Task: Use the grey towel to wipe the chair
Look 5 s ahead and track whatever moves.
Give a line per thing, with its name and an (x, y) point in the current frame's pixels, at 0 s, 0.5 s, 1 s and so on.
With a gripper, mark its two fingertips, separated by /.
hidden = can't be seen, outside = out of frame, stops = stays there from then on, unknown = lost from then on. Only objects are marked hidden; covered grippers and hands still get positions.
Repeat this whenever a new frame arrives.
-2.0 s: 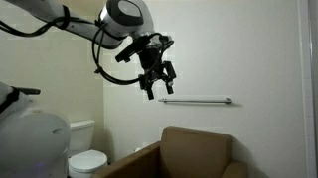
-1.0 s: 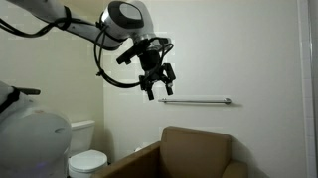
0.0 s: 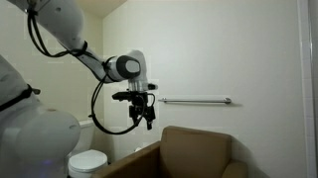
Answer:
gripper: (149, 129)/(137, 127) (143, 143)/(131, 139) (142, 162)/(129, 158) (143, 159)/(130, 155) (149, 169)/(138, 165) outside outside outside outside outside outside

